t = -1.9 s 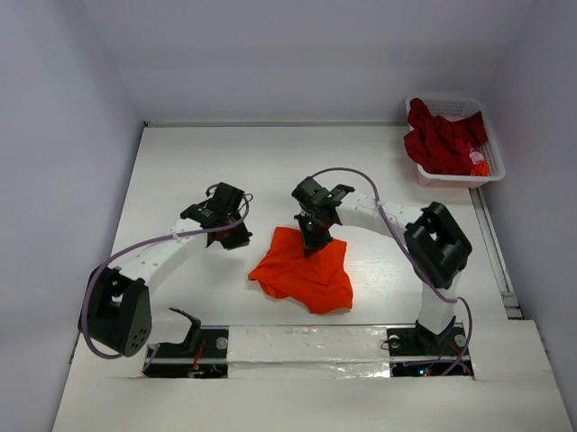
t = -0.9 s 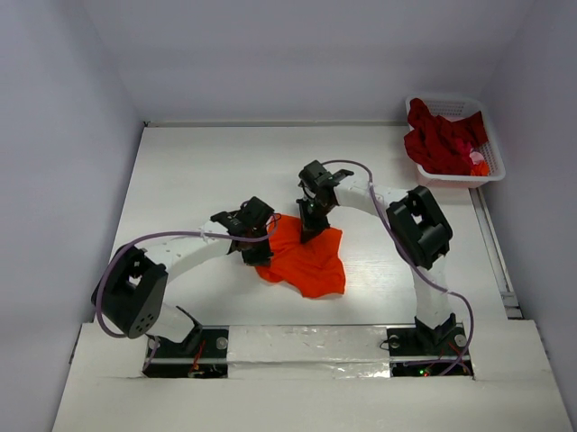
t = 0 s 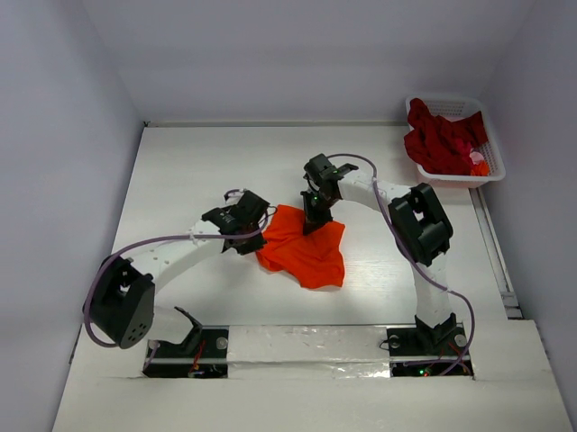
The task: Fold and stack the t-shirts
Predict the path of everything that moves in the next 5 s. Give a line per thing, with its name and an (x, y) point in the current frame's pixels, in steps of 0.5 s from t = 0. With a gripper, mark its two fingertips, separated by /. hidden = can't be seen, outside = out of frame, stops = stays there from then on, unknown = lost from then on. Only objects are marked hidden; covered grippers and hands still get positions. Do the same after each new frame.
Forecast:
orange t-shirt: (303, 246) (303, 246) (303, 246) (303, 246) (303, 245) (303, 242) (304, 237) (306, 232) stops
robot's left gripper: (257, 248)/(259, 247) (256, 237)/(257, 236) (260, 241)/(262, 240) (262, 249)/(263, 248) (259, 254)/(260, 253) (256, 260)/(257, 260) (249, 271)/(250, 270) (255, 218)/(257, 217) (277, 204)/(279, 203) (295, 200)/(296, 199) (299, 203)/(300, 202)
robot's right gripper: (306, 232)/(306, 232) (306, 232)/(306, 232) (306, 232)/(306, 232) (306, 232)/(306, 232) (308, 230)/(308, 230) (308, 224)/(308, 224) (312, 217)/(312, 217) (312, 210)/(321, 212) (331, 211)/(331, 211) (332, 241)/(332, 241) (329, 248)/(329, 248)

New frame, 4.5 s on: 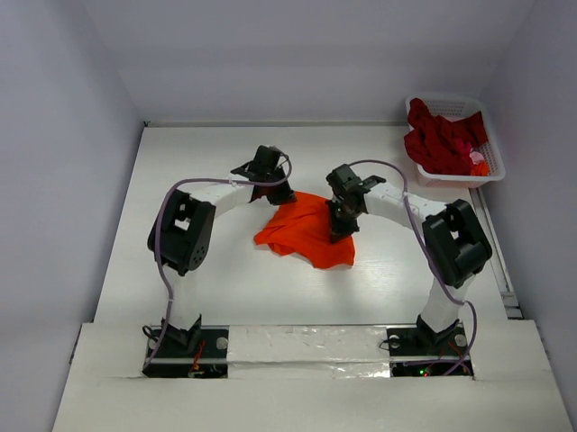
orange t-shirt: (309, 229) (307, 228) (306, 228) (307, 228) (307, 229) (307, 229) (308, 230) (311, 229) (319, 222) (309, 210) (300, 203)
robot's left gripper: (295, 200)/(297, 200) (298, 202)/(300, 201) (282, 193)/(283, 192) (274, 191)/(275, 190) (269, 175)/(270, 174) (303, 176)/(304, 175) (301, 219)/(303, 219) (307, 226)/(308, 226) (315, 219)/(316, 218) (302, 207)/(303, 206) (291, 199)/(292, 198)
robot's right gripper: (331, 241)/(331, 241) (330, 249)/(330, 249) (328, 249)/(328, 249) (328, 249)/(328, 249) (324, 234)/(339, 234) (357, 201)/(357, 201) (363, 201)/(363, 201) (364, 208)/(364, 208) stops

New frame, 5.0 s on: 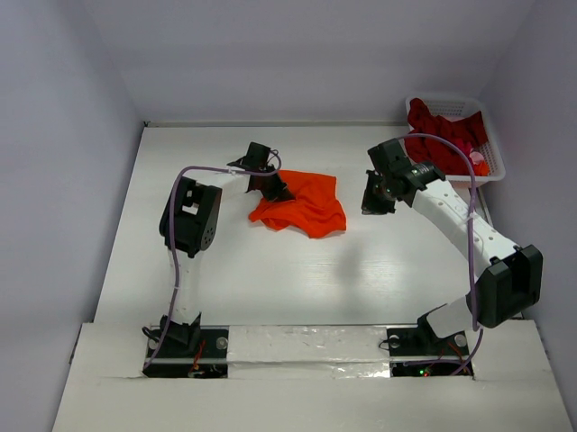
orange t-shirt: (300, 203) (292, 203) (285, 203) stops
robot's left gripper: (291, 199)/(292, 198) (289, 197)/(291, 196) (274, 200)/(296, 181) (260, 154)/(289, 139) (193, 152)/(228, 137) (174, 189)/(208, 175) (173, 190)/(208, 180) (169, 198)/(201, 186) (164, 198)/(196, 187) (170, 199)/(202, 191) (177, 205)/(210, 202)
robot's right gripper: (366, 210)/(366, 210) (366, 212)/(366, 212) (366, 217)/(366, 217) (365, 216)/(365, 216) (353, 174)/(384, 181) (394, 168)/(425, 182) (424, 165)/(453, 184) (432, 167)/(458, 189) (431, 166)/(457, 185) (430, 167)/(458, 185) (420, 169)/(451, 176)

